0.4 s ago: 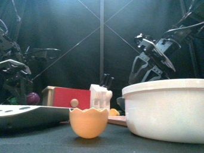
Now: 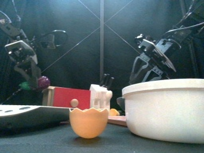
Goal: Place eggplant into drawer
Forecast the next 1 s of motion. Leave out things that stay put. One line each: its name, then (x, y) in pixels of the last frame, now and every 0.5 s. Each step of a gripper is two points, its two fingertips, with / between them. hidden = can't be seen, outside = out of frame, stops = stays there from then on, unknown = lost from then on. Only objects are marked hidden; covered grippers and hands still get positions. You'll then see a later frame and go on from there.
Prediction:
purple toy eggplant: (36, 84) (59, 77) (66, 83)
left gripper: (37, 89)/(34, 88) (60, 81)/(57, 80) (66, 88)/(63, 87)

